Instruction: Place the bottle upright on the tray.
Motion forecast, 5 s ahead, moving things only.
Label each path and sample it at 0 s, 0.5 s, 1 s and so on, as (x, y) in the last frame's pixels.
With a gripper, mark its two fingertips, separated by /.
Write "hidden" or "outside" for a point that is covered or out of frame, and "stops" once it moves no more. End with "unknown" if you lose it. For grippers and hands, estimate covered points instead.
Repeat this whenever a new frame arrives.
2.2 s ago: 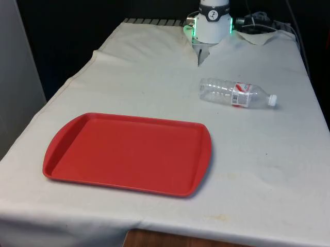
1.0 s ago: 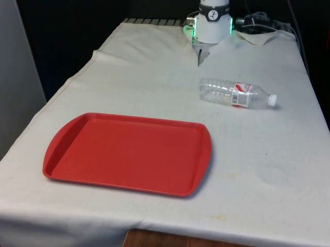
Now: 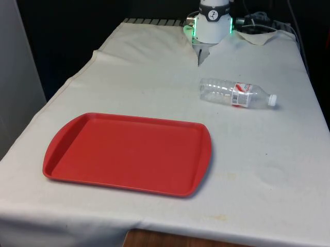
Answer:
black two-finger gripper: (237, 11)/(270, 7) (240, 17)/(274, 13) (246, 24)/(279, 17) (250, 31)/(280, 24) (252, 38)/(279, 30) (252, 44)/(278, 35) (250, 46)/(273, 37) (244, 46)/(266, 37) (239, 49)/(258, 40) (237, 54)/(254, 45) (237, 62)/(250, 52)

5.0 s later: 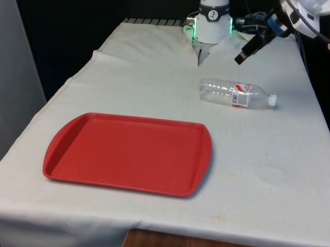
black two-finger gripper: (237, 62)/(250, 52) (238, 73)/(248, 61) (240, 82)/(250, 68) (241, 88)/(250, 72) (241, 90)/(250, 74) (239, 95)/(248, 79) (237, 94)/(247, 77) (236, 93)/(246, 77) (235, 94)/(245, 79) (235, 96)/(245, 80) (234, 98)/(243, 81)

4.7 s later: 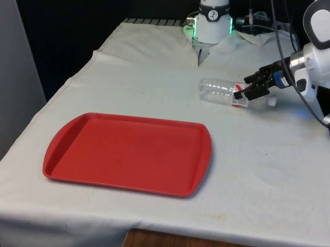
clear plastic bottle: (236, 94) (236, 94) (236, 92) (237, 85) (237, 77) (238, 68) (240, 54) (242, 46) (240, 44) (238, 42) (235, 42)
black two-finger gripper: (235, 96)/(244, 80) (234, 99)/(243, 82) (234, 97)/(243, 81) (235, 89)/(242, 75) (235, 81)/(242, 69) (236, 71)/(242, 62) (238, 56)/(244, 48) (240, 48)/(245, 41) (238, 46)/(244, 39) (235, 44)/(242, 38) (232, 44)/(240, 38)

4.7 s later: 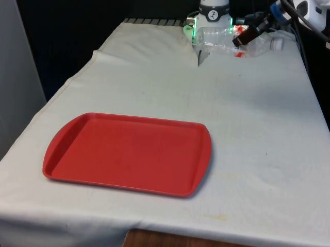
clear plastic bottle: (238, 41) (234, 42) (230, 42) (224, 43) (212, 43) (200, 43) (189, 47) (185, 52) (174, 49) (169, 35) (165, 21)
black two-finger gripper: (234, 44)/(241, 37) (230, 44)/(238, 38) (226, 45)/(235, 39) (220, 46)/(231, 40) (207, 46)/(219, 40) (195, 45)/(207, 41) (185, 49)/(197, 45) (181, 56)/(193, 51) (171, 52)/(183, 48) (167, 38)/(179, 34) (162, 24)/(175, 20)

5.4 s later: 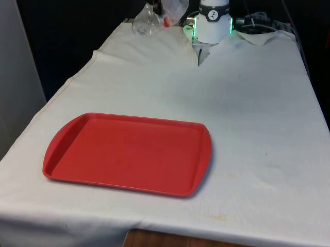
clear plastic bottle: (160, 11) (163, 14) (168, 21) (173, 28) (176, 35) (176, 40) (175, 43) (175, 46) (175, 52) (174, 58) (170, 66)
black two-finger gripper: (158, 14)/(172, 11) (160, 16)/(174, 14) (164, 22)/(179, 21) (169, 29)/(184, 29) (170, 36)/(186, 36) (169, 42)/(185, 42) (168, 44)/(185, 45) (167, 48)/(184, 49) (166, 54)/(184, 55) (164, 60)/(183, 61) (160, 68)/(179, 68)

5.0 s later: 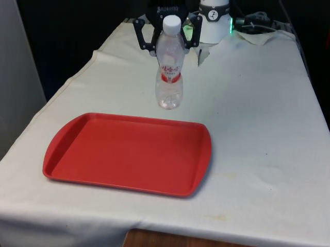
clear plastic bottle: (170, 66) (166, 76) (160, 83) (155, 88) (153, 90) (153, 91) (147, 96) (141, 97) (136, 98) (130, 100) (124, 107)
black two-finger gripper: (160, 68)/(179, 68) (156, 77)/(175, 77) (150, 84)/(169, 84) (145, 88)/(164, 89) (143, 89)/(162, 91) (143, 90)/(162, 93) (137, 94)/(155, 97) (131, 95)/(148, 100) (126, 97)/(141, 102) (120, 99)/(134, 105) (114, 105)/(127, 112)

